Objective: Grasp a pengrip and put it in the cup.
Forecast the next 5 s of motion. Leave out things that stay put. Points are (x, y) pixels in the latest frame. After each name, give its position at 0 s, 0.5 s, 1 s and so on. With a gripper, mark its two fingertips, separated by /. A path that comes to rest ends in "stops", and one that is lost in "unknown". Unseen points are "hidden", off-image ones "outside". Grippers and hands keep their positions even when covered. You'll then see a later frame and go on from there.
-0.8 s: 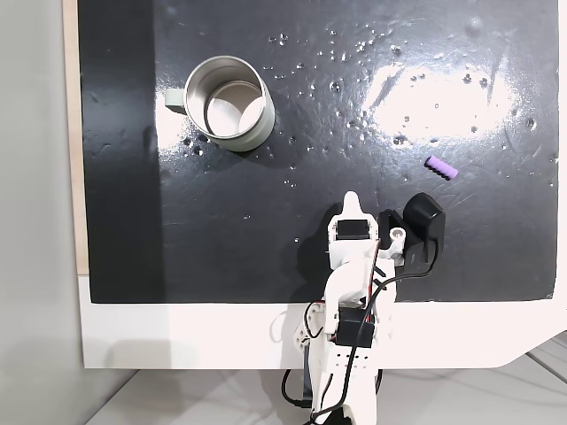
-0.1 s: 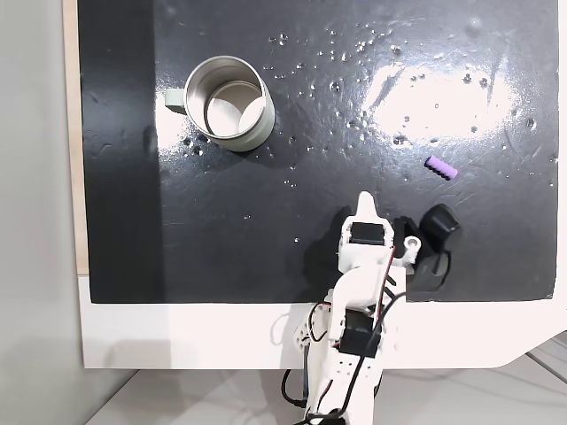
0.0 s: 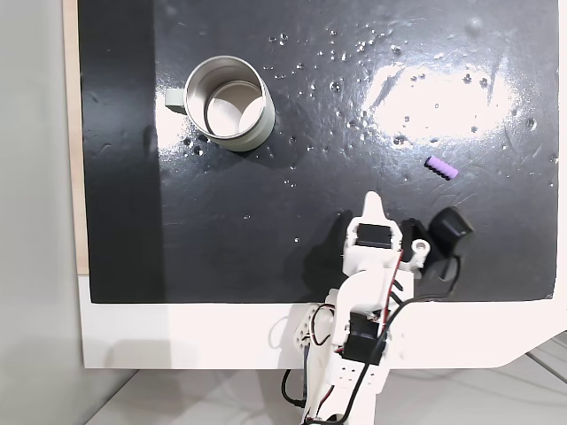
purple pen grip: (441, 167) (441, 167) (441, 167) (441, 167) (442, 168) (441, 168) (438, 169) (405, 151) hidden hidden hidden
gripper: (381, 196)/(381, 196) (427, 198)/(435, 182) (455, 188)/(468, 162) (449, 182)/(460, 148) (444, 185)/(452, 155) (451, 180)/(455, 169) (451, 178)/(452, 175) (431, 156)/(431, 154) (322, 135)/(322, 132) (257, 115)/(257, 113) (245, 96)/(245, 95)

